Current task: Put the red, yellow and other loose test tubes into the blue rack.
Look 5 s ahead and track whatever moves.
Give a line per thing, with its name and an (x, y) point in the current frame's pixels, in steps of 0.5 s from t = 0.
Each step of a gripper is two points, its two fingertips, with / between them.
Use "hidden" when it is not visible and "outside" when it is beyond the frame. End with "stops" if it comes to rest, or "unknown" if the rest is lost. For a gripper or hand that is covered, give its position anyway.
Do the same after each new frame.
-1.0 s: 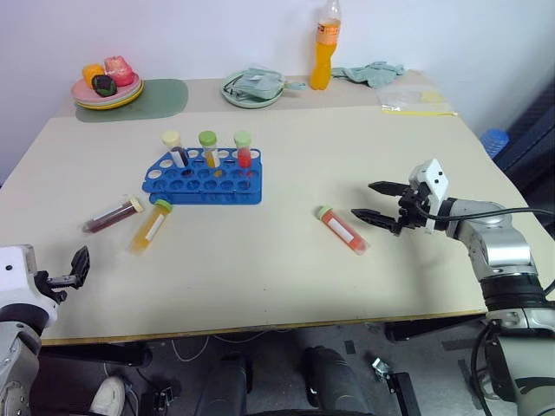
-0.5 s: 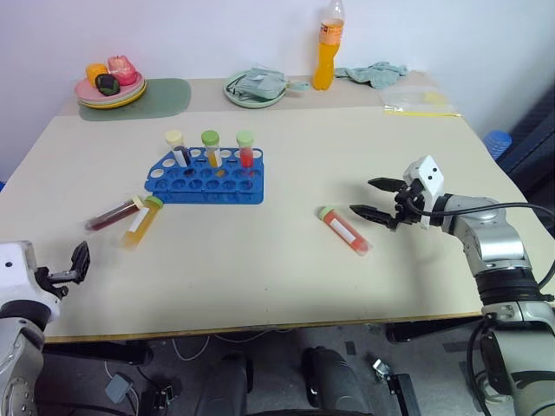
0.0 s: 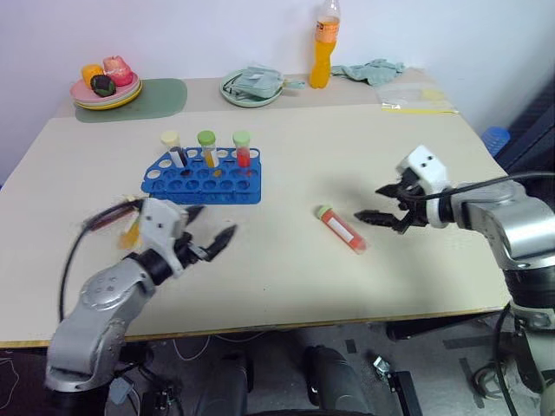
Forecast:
red test tube with green cap: (342, 229) (344, 228) (316, 206) (236, 152) (234, 159) (232, 166) (234, 176) (229, 177) (233, 176) (248, 175) (245, 175)
yellow test tube with green cap: (138, 222) (141, 221) (138, 222) (133, 224) (132, 225) (130, 225) (130, 225) (124, 230) (127, 229) (155, 161) (201, 153)
dark brown test tube with cream cap: (114, 214) (113, 213) (111, 214) (105, 216) (103, 217) (101, 218) (101, 218) (95, 219) (101, 218) (115, 212) (112, 212)
left gripper: (205, 205)/(237, 225) (247, 229)/(273, 257) (232, 228)/(263, 254) (185, 218)/(219, 234) (173, 218)/(210, 232) (161, 218)/(200, 229) (120, 196)/(152, 205) (121, 208)/(142, 231) (121, 213)/(137, 231) (145, 158)/(167, 161) (188, 151)/(211, 153)
right gripper: (354, 214)/(375, 192) (322, 222)/(326, 177) (305, 206)/(303, 175) (223, 149)/(242, 138) (217, 157)/(240, 145) (211, 166)/(238, 153) (219, 161)/(245, 131) (230, 225)/(243, 185) (228, 230)/(242, 189) (229, 229)/(245, 191) (235, 222)/(254, 190)

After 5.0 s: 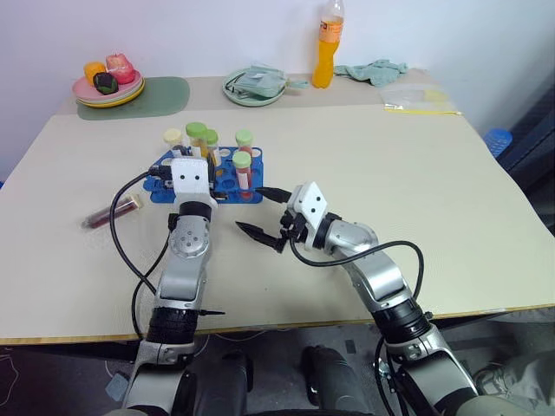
yellow test tube with green cap: (201, 153) (211, 157) (214, 174) (208, 174) (206, 175) (201, 176) (206, 175) (209, 175) stops
dark brown test tube with cream cap: (112, 212) (112, 212) (112, 212) (112, 212) (110, 214) (97, 209) (85, 160) (134, 159) (175, 157) (176, 168) (173, 174)
left gripper: (188, 151)/(211, 153) (199, 155)/(219, 156) (200, 167)/(229, 167) (54, 133)/(106, 125) (84, 180)/(124, 198) (91, 199)/(113, 213) (77, 154)/(97, 158) (124, 154)/(144, 154) (163, 153)/(183, 148) (143, 164)/(174, 161) (106, 198)/(150, 197)
right gripper: (235, 222)/(254, 190) (238, 219)/(259, 187) (241, 218)/(261, 187) (245, 220)/(266, 189) (241, 222)/(261, 189) (246, 221)/(267, 190) (247, 222)/(268, 192) (246, 220)/(267, 190) (245, 218)/(266, 189) (254, 217)/(275, 187) (287, 217)/(305, 188)

